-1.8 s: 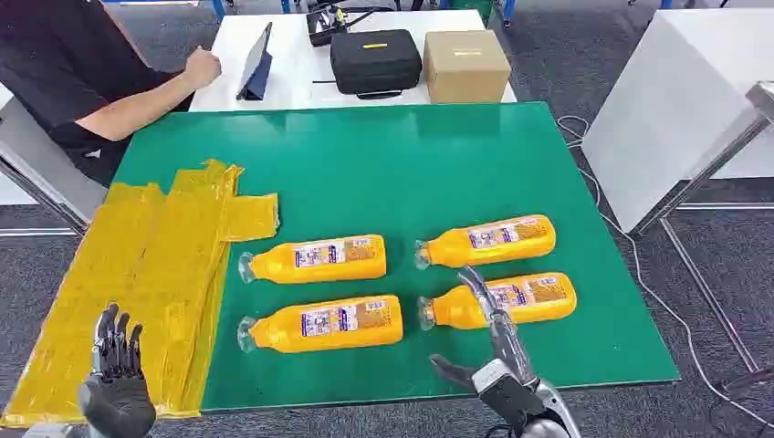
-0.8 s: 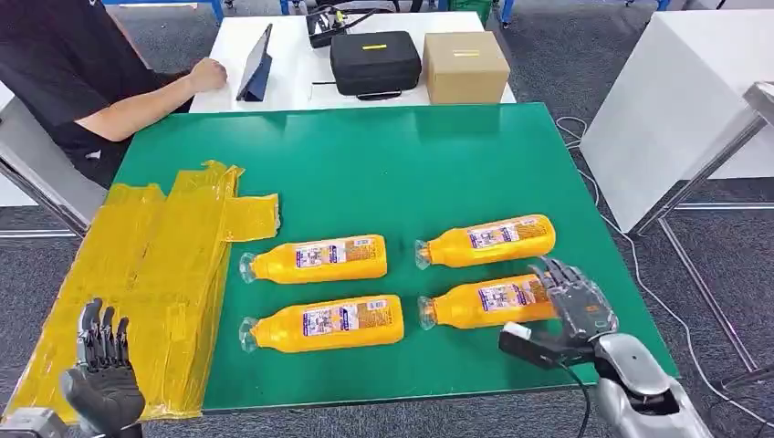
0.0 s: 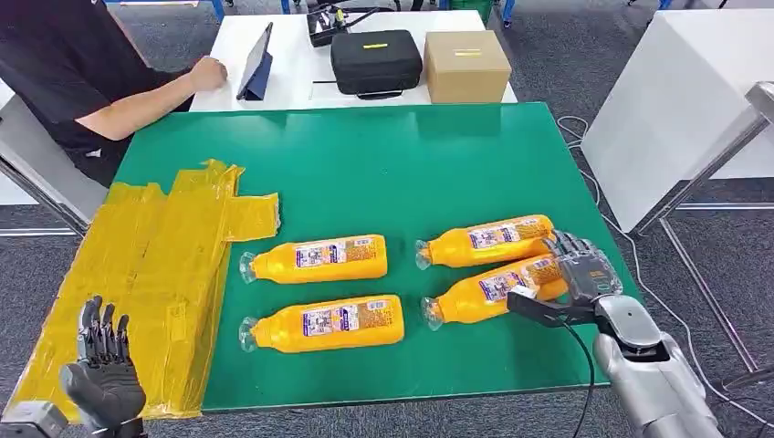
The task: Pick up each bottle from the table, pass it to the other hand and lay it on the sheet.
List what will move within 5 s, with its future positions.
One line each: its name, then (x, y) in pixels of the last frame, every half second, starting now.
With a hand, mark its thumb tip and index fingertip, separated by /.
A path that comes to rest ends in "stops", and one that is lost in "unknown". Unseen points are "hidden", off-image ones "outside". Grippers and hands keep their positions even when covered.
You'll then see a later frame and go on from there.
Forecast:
orange detergent bottle: (499, 290) (495, 306) (493, 314) (493, 317) (492, 320) (489, 320) (485, 310) (481, 300) (478, 300) (463, 296) (451, 295)
left robot hand: (65, 369)/(86, 305) (77, 353)/(99, 292) (83, 345)/(104, 287) (83, 343)/(105, 287) (83, 343)/(105, 287) (82, 343)/(104, 286) (83, 341)/(104, 285) (84, 339)/(105, 284) (89, 334)/(111, 279) (107, 318)/(130, 265) (107, 311)/(130, 259)
right robot hand: (527, 298)/(545, 241) (531, 324)/(541, 268) (531, 336)/(537, 279) (530, 337)/(534, 280) (528, 336)/(531, 280) (524, 335)/(527, 278) (518, 335)/(522, 276) (514, 329)/(517, 275) (507, 329)/(508, 275) (487, 323)/(488, 276) (476, 322)/(477, 276)
human hand: (208, 57)/(224, 69) (210, 59)/(225, 71) (210, 60)/(226, 72) (210, 60)/(226, 72) (210, 61)/(226, 74) (209, 62)/(224, 75) (208, 62)/(224, 74) (208, 62)/(224, 74) (207, 64)/(223, 76) (201, 70)/(216, 82) (197, 72)/(213, 84)

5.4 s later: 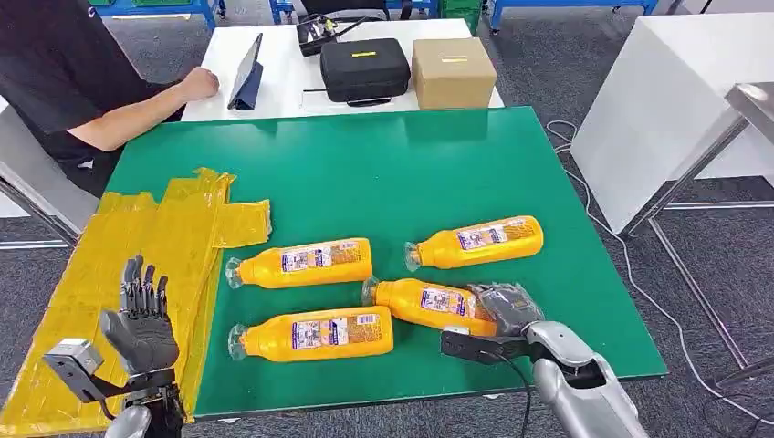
orange detergent bottle: (444, 307) (457, 315) (472, 268) (293, 213) (223, 224) (196, 252) (195, 278) (197, 282) (181, 290) (166, 298) (143, 299)
left robot hand: (105, 313)/(128, 263) (98, 325)/(122, 273) (101, 336)/(118, 281) (159, 304)/(144, 248) (189, 286)/(155, 241) (203, 277)/(162, 237) (195, 278)/(172, 222) (198, 278)/(178, 235) (192, 284)/(164, 242) (185, 290)/(149, 249) (176, 298)/(137, 249)
right robot hand: (469, 335)/(469, 287) (493, 351)/(479, 290) (498, 315)/(501, 246) (341, 262)/(342, 191) (279, 273)/(275, 203) (254, 299)/(247, 232) (246, 320)/(239, 255) (251, 320)/(243, 253) (281, 308)/(283, 236) (311, 295)/(324, 219) (332, 280)/(349, 204)
human hand: (201, 68)/(216, 80) (206, 59)/(221, 71) (204, 59)/(220, 71) (205, 58)/(221, 70) (203, 54)/(218, 65) (200, 49)/(215, 60) (200, 49)/(215, 58) (200, 50)/(216, 60) (201, 50)/(218, 61) stops

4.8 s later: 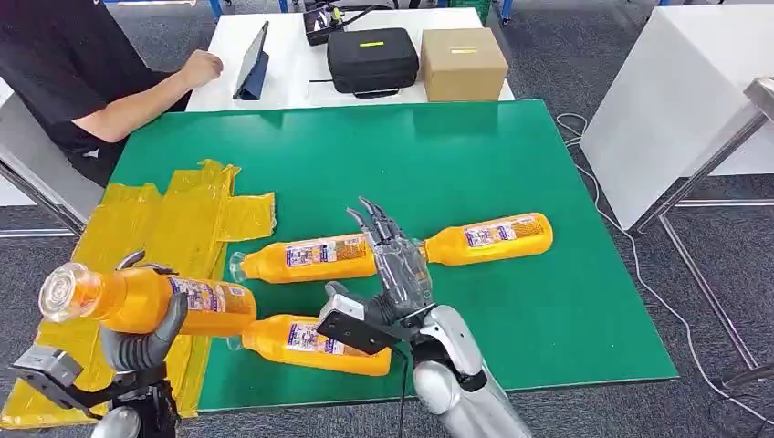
orange detergent bottle: (157, 302) (123, 294) (131, 284) (170, 285) (199, 286) (217, 276) (215, 282) (212, 288) (204, 283) (163, 263) (144, 226)
orange detergent bottle: (314, 345) (314, 345) (314, 345) (314, 345) (314, 345) (318, 345) (334, 347) (335, 346) (335, 345) (335, 345) (334, 337)
left robot hand: (181, 294)/(140, 253) (167, 304)/(132, 244) (175, 306)/(163, 237) (206, 309)/(207, 247) (229, 313)/(233, 248) (243, 312)/(235, 242) (245, 313)/(226, 251) (193, 304)/(163, 248) (52, 327)/(16, 280) (42, 338)/(9, 288) (41, 338)/(6, 290)
right robot hand: (329, 287)/(348, 209) (337, 269)/(351, 196) (336, 265)/(347, 195) (326, 271)/(333, 200) (321, 275)/(328, 201) (321, 281)/(327, 205) (319, 286)/(326, 209) (317, 309)/(328, 233) (328, 362)/(340, 294) (327, 383)/(339, 317) (330, 372)/(347, 303)
human hand: (203, 51)/(221, 63) (205, 53)/(222, 65) (207, 53)/(224, 65) (207, 53)/(224, 65) (208, 54)/(224, 66) (207, 53)/(224, 65) (197, 66)/(212, 78) (165, 164)/(169, 184) (170, 243)/(144, 264) (138, 223)/(108, 252) (143, 188)/(114, 220)

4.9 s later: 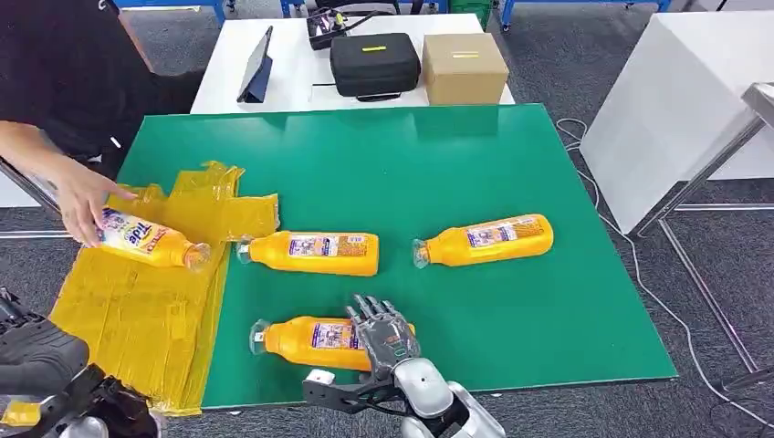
orange detergent bottle: (137, 238) (173, 176) (210, 115) (232, 77) stops
orange detergent bottle: (336, 344) (326, 312) (315, 279) (301, 240) (252, 209) (189, 230) (188, 272) (205, 287) (210, 292) (206, 295) (155, 286)
left robot hand: (42, 336)/(6, 290) (35, 342)/(5, 290) (28, 348)/(3, 290) (33, 335)/(2, 277) (93, 296)/(45, 244) (166, 274)/(117, 226) (174, 279)/(133, 231) (187, 288)/(144, 243) (191, 289)/(156, 248) (196, 284)/(165, 244) (163, 270)/(111, 235)
right robot hand: (329, 378)/(347, 309) (332, 351)/(344, 281) (335, 324)/(342, 254) (330, 292)/(338, 218) (288, 265)/(298, 187) (239, 282)/(235, 205) (238, 318)/(226, 245) (249, 330)/(230, 258) (253, 334)/(233, 262) (246, 345)/(232, 265) (265, 322)/(275, 241)
human hand: (135, 196)/(103, 229) (171, 157)/(157, 184) (206, 118)/(212, 140) (214, 70)/(221, 76) (193, 38)/(194, 34) (199, 51)/(212, 62) (206, 53)/(219, 64) (202, 44)/(215, 53) (206, 53)/(222, 61) (208, 59)/(226, 65) (206, 54)/(214, 48)

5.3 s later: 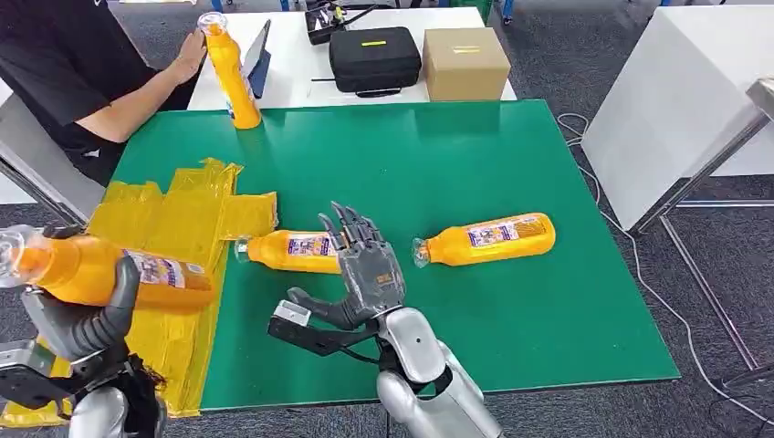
orange detergent bottle: (109, 275) (129, 296) (145, 316) (143, 333) (146, 341) (152, 336) (152, 315) (150, 261) (148, 207) (176, 146) (218, 104)
left robot hand: (127, 258)/(54, 229) (164, 287)/(121, 247) (194, 317)/(174, 267) (196, 347)/(171, 289) (201, 357)/(169, 298) (164, 337)/(118, 276) (92, 323)/(38, 252) (73, 318)/(25, 252) (54, 312)/(12, 252) (40, 309)/(3, 251) (34, 312)/(3, 259)
right robot hand: (290, 293)/(321, 215) (308, 285)/(337, 211) (320, 278)/(347, 208) (313, 277)/(337, 206) (310, 277)/(332, 206) (314, 279)/(336, 214) (318, 282)/(336, 223) (320, 281)/(334, 226) (323, 279)/(332, 229) (330, 278)/(337, 232) (340, 280)/(350, 236)
human hand: (203, 48)/(202, 30) (206, 54)/(214, 48) (208, 59)/(224, 63) (208, 59)/(224, 64) (204, 54)/(219, 62) (182, 83)/(196, 96) (156, 138)/(166, 156) (146, 143)/(148, 169) (136, 149)/(129, 182) (167, 146)/(163, 175) (209, 115)/(215, 115)

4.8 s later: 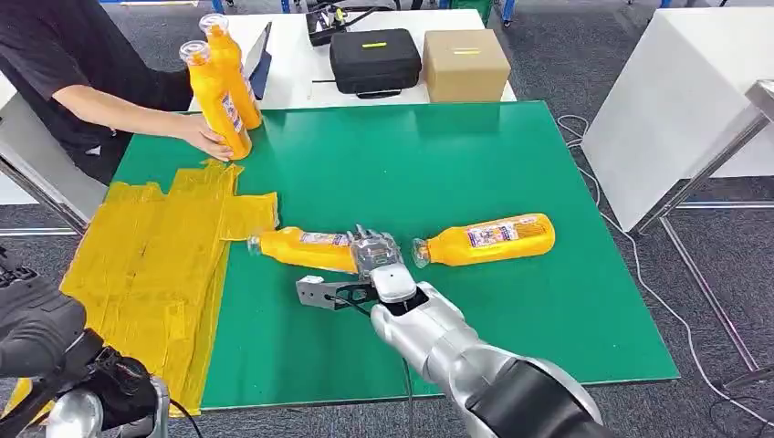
orange detergent bottle: (321, 252) (323, 258) (323, 261) (278, 247) (233, 233) (187, 219) (148, 277) (150, 284) (154, 287) (142, 284) (130, 282)
left robot hand: (36, 309)/(2, 249) (30, 317)/(4, 273) (24, 324)/(2, 281) (58, 310)/(29, 270) (92, 295)/(56, 260) (126, 281)/(83, 249) (140, 278)/(96, 240) (138, 284)/(99, 246) (141, 288)/(109, 248) (147, 283)/(105, 246) (152, 277)/(101, 244)
right robot hand: (339, 278)/(348, 233) (342, 283)/(352, 241) (342, 287)/(352, 244) (315, 279)/(318, 228) (287, 271)/(284, 212) (260, 263)/(250, 196) (239, 309)/(215, 244) (239, 316)/(214, 252) (242, 318)/(216, 255) (275, 294)/(268, 232) (308, 270)/(319, 209)
human hand: (223, 137)/(231, 154) (190, 82)/(190, 58) (204, 77)/(221, 80) (203, 75)/(220, 77) (201, 73)/(219, 73) stops

